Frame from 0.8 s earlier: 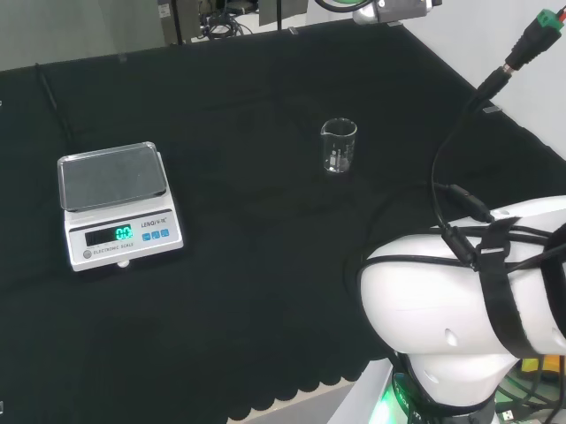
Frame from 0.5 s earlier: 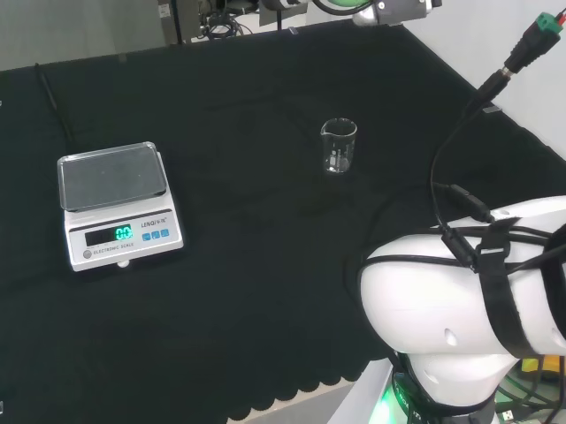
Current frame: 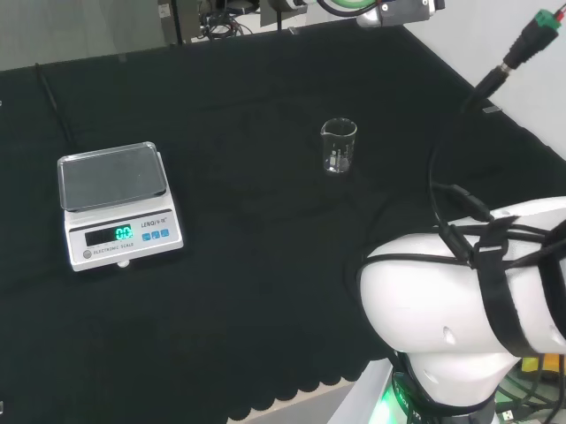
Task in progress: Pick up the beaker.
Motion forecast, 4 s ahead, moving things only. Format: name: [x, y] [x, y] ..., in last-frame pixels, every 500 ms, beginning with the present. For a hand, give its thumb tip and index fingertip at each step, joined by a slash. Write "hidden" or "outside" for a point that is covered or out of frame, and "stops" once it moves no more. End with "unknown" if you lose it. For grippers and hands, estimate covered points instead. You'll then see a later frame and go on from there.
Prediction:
five-fingered robot hand: [273, 8]/[364, 25] [275, 34]/[351, 55] [281, 67]/[345, 90] [290, 106]/[347, 126] [300, 125]/[352, 144] [312, 129]/[361, 148] [315, 138]/[361, 155] [314, 148]/[355, 162] [313, 155]/[350, 165]

